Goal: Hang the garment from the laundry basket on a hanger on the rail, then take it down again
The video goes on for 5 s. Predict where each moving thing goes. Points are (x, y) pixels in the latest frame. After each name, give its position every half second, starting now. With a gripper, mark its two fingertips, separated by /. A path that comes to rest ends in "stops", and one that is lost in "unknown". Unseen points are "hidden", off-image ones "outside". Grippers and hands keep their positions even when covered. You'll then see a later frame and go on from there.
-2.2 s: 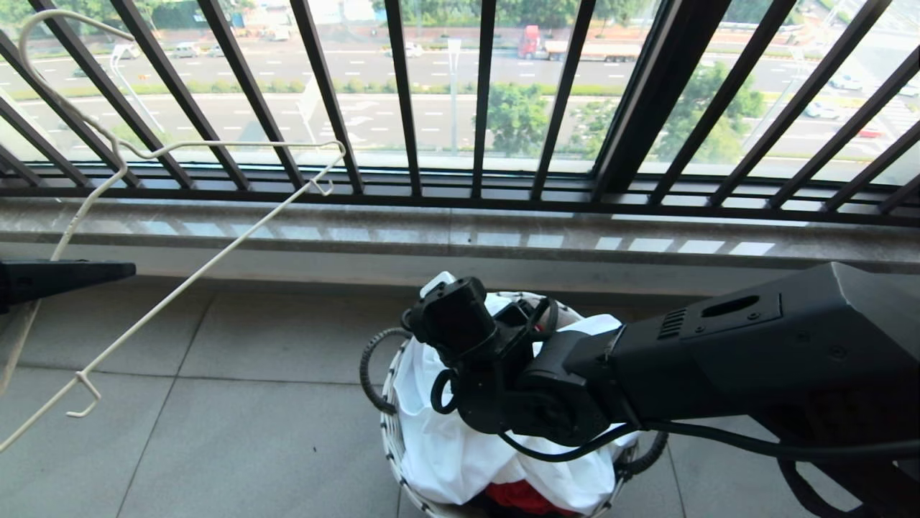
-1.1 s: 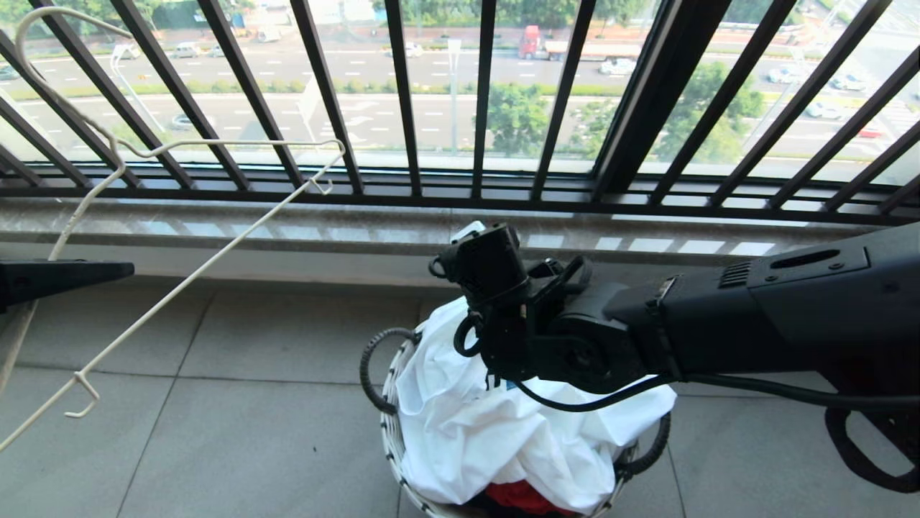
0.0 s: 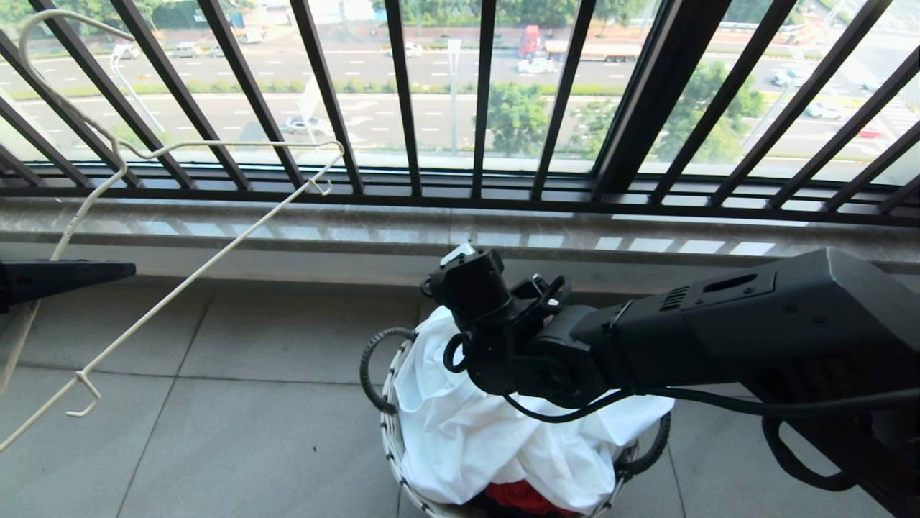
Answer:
cream wire hanger: (144, 227) (144, 227) (144, 228) (146, 231) (159, 245) (162, 247) (174, 253) (188, 260) (194, 263) (195, 264) (199, 272)
white printed T-shirt: (520, 403) (520, 403) (519, 397) (517, 385) (517, 378) (516, 381) (515, 386) (514, 390) (513, 393) stops
robot's left gripper: (128, 267)/(129, 267) (128, 267)/(129, 267) (129, 267)/(130, 267) (131, 269)/(132, 269) (146, 280)/(148, 281) (150, 282)/(152, 283) (161, 283)/(162, 284) (183, 295)/(184, 296) (188, 298)/(189, 299) stops
robot's right gripper: (479, 319)/(535, 282) (493, 307)/(518, 290) (508, 277)/(509, 277) (506, 240)/(508, 239) (516, 238)/(518, 238) (510, 249)/(511, 248) (503, 262)/(504, 261) (503, 266)/(504, 266) (506, 266)/(508, 266) (513, 261)/(515, 260) (515, 258)/(516, 258)

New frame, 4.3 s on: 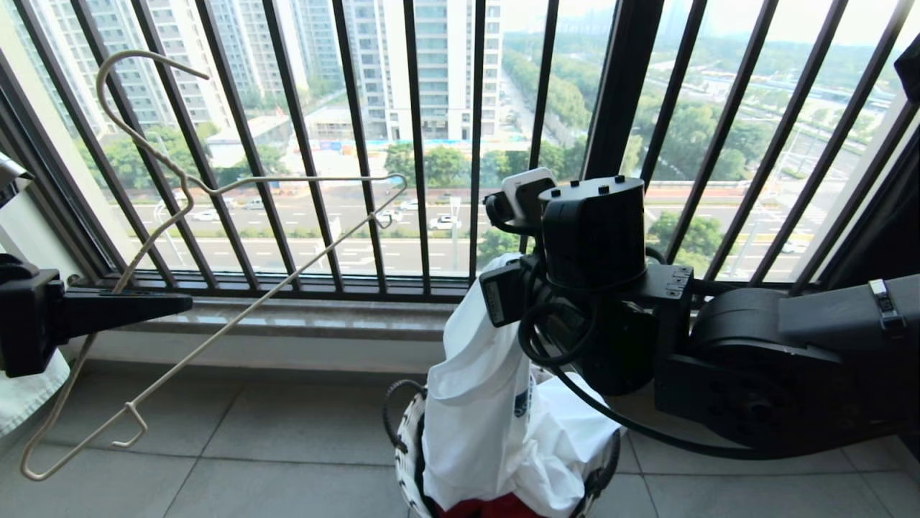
cream wire hanger: (194, 262) (197, 269) (201, 277) (255, 326) (316, 383) (328, 392) (328, 358) (327, 366) (326, 371) (323, 366) (318, 356)
robot's left gripper: (188, 298)/(189, 299) (188, 298)/(189, 299) (194, 307)/(195, 309) (241, 355)/(242, 358) (292, 410)/(294, 414) (302, 419)/(304, 423) (311, 387)/(313, 391) (307, 389)/(309, 392) (305, 399)/(307, 403) (307, 391)/(309, 394) (296, 370)/(299, 373)
robot's right gripper: (511, 263)/(512, 263) (515, 258)/(516, 258) (517, 258)/(519, 257) (533, 240)/(535, 240) (536, 239)/(538, 239) (526, 246)/(528, 245) (514, 253)/(515, 253) (523, 247)/(524, 247) (527, 244)/(528, 244) (513, 255)/(514, 254) (516, 252)/(518, 252)

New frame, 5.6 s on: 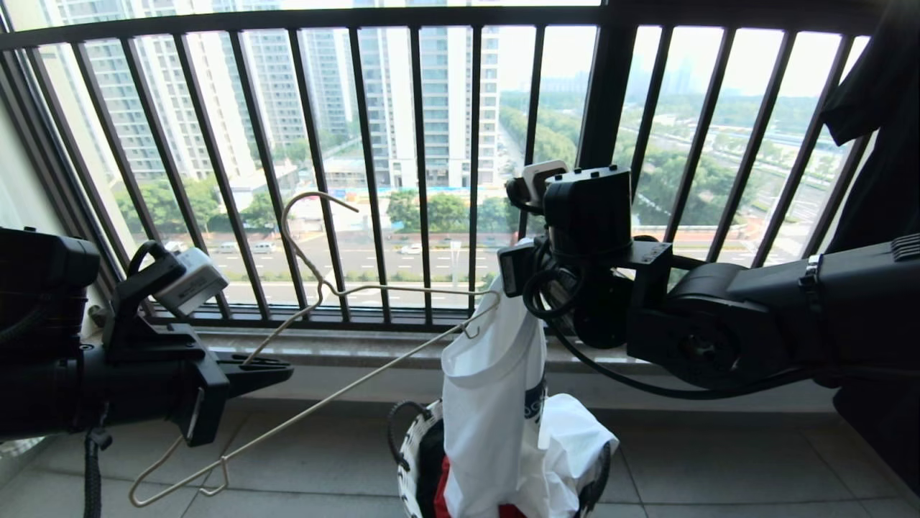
cream wire hanger: (312, 345) (322, 349) (334, 354) (337, 357) (341, 357) (342, 346) (344, 335) (350, 330) (372, 333) (392, 326) (417, 329)
robot's left gripper: (288, 364)/(291, 367) (306, 372)/(309, 375) (312, 377)/(315, 381) (317, 382)/(319, 385) (319, 383)/(322, 386) (323, 357)/(326, 359) (323, 351)/(327, 354) (318, 339)/(322, 341) (348, 341)/(352, 343) (366, 332)/(370, 334) (400, 334)/(404, 336)
robot's right gripper: (529, 247)/(530, 247) (527, 248)/(529, 248) (529, 245)/(530, 245) (524, 251)/(526, 251) (510, 259)/(511, 258) (510, 255)/(511, 255) (495, 278)/(496, 278) (486, 273)/(488, 273) (467, 281)/(469, 281) (454, 282)/(455, 282) (444, 281)/(445, 281)

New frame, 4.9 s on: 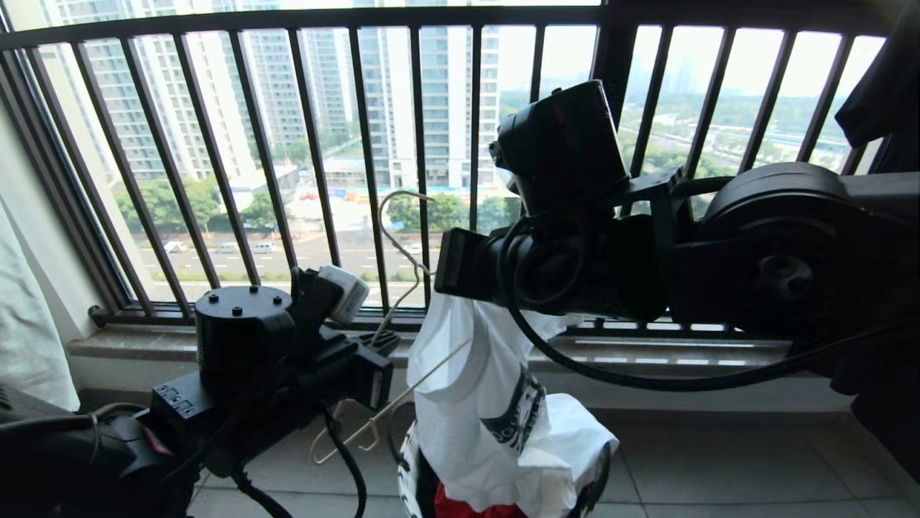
cream wire hanger: (414, 328) (426, 330) (433, 331) (435, 329) (440, 325) (441, 316) (434, 300) (421, 282) (421, 283) (422, 285) (424, 293)
white printed T-shirt: (500, 390) (498, 389) (497, 387) (498, 388) (498, 384) (497, 375) (493, 363) (486, 350) (485, 351) (485, 353) (484, 359)
robot's left gripper: (394, 332)/(398, 334) (409, 336)/(413, 338) (420, 334)/(424, 336) (420, 327)/(425, 329) (424, 321)/(428, 323) (428, 324)/(432, 325) (411, 297)/(415, 297) (397, 278)/(402, 279) (399, 278)/(404, 279) (402, 283)/(406, 283) (404, 292)/(408, 292)
robot's right gripper: (449, 279)/(450, 280) (435, 285)/(437, 286) (431, 291)/(432, 291) (427, 301)/(429, 302) (429, 304)/(431, 304) (422, 298)/(442, 300) (415, 280)/(476, 287) (495, 225)/(527, 231) (528, 226)/(529, 226) (537, 223)/(538, 223) (553, 221)/(555, 221)

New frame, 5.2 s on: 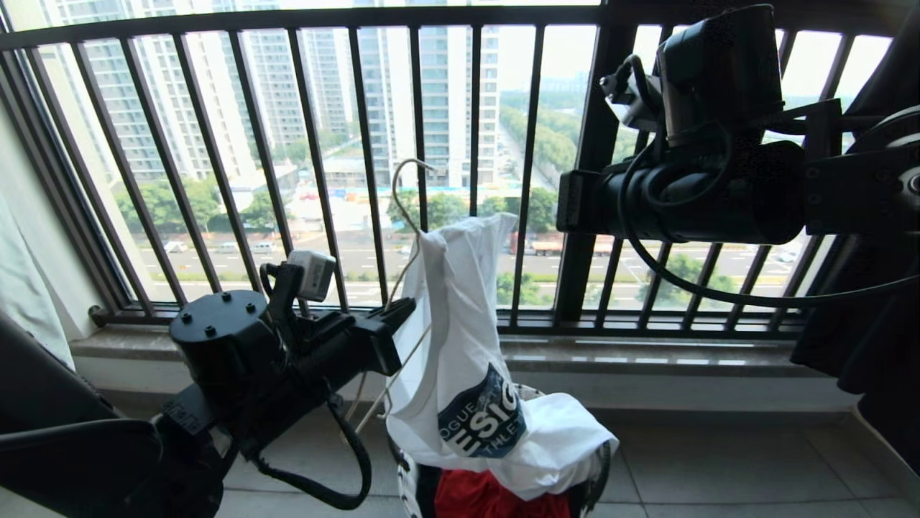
cream wire hanger: (425, 298) (434, 317) (438, 327) (441, 338) (442, 344) (439, 354) (446, 374) (439, 370) (433, 361) stops
white printed T-shirt: (484, 363) (488, 373) (490, 378) (492, 384) (498, 387) (500, 395) (503, 406) stops
robot's left gripper: (409, 299)/(413, 299) (417, 318)/(421, 318) (420, 329)/(424, 330) (423, 340)/(426, 341) (421, 350)/(424, 351) (421, 359)/(424, 361) (422, 378)/(425, 380) (404, 378)/(406, 380) (397, 371)/(399, 374) (393, 381)/(394, 384) (390, 378)/(391, 381)
robot's right gripper: (561, 215)/(562, 216) (575, 209)/(577, 209) (598, 193)/(599, 193) (595, 212)/(596, 212) (613, 225)/(614, 224) (632, 265)/(639, 261) (581, 304)/(608, 257) (545, 312)/(571, 251) (522, 332)/(545, 264) (500, 353)/(509, 275) (493, 367)/(493, 285)

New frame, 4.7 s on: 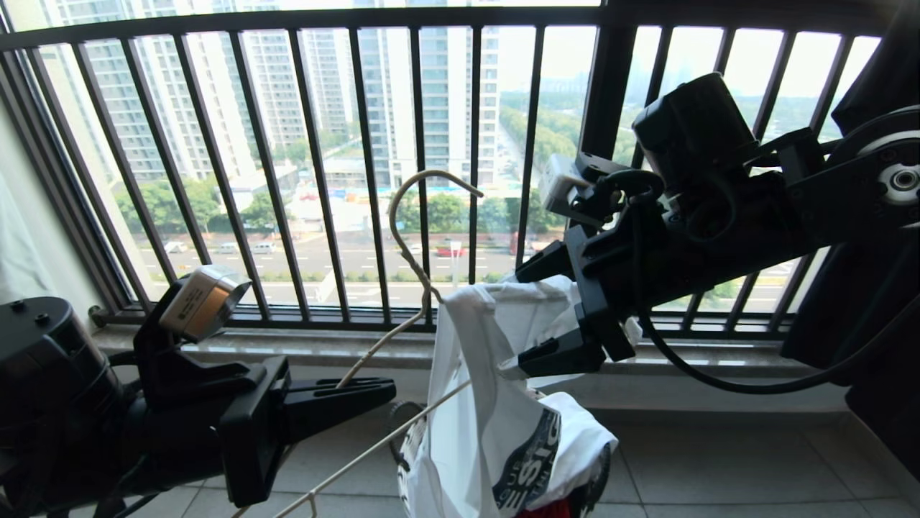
cream wire hanger: (433, 366) (431, 364) (434, 371) (438, 382) (439, 379) (461, 338) (478, 293) (492, 259) (507, 261) (511, 256) (505, 265)
white printed T-shirt: (509, 409) (510, 410) (523, 416) (538, 423) (538, 421) (548, 409) (555, 387) (558, 368) stops
robot's left gripper: (391, 381)/(392, 384) (388, 377)/(389, 380) (388, 380)/(389, 383) (388, 377)/(389, 380) (379, 359)/(387, 384) (296, 271)/(304, 293) (233, 225)/(236, 227) (247, 264)/(247, 263) (352, 397)/(354, 399) (387, 383)/(417, 396) (396, 368)/(442, 388)
robot's right gripper: (502, 371)/(504, 288) (480, 372)/(481, 292) (470, 355)/(470, 316) (472, 342)/(472, 335) (473, 342)/(473, 335) (489, 324)/(489, 319) (498, 293)/(498, 288) (509, 261)/(511, 258) (513, 264)/(516, 261) (517, 263)/(520, 260) (514, 270)/(517, 267)

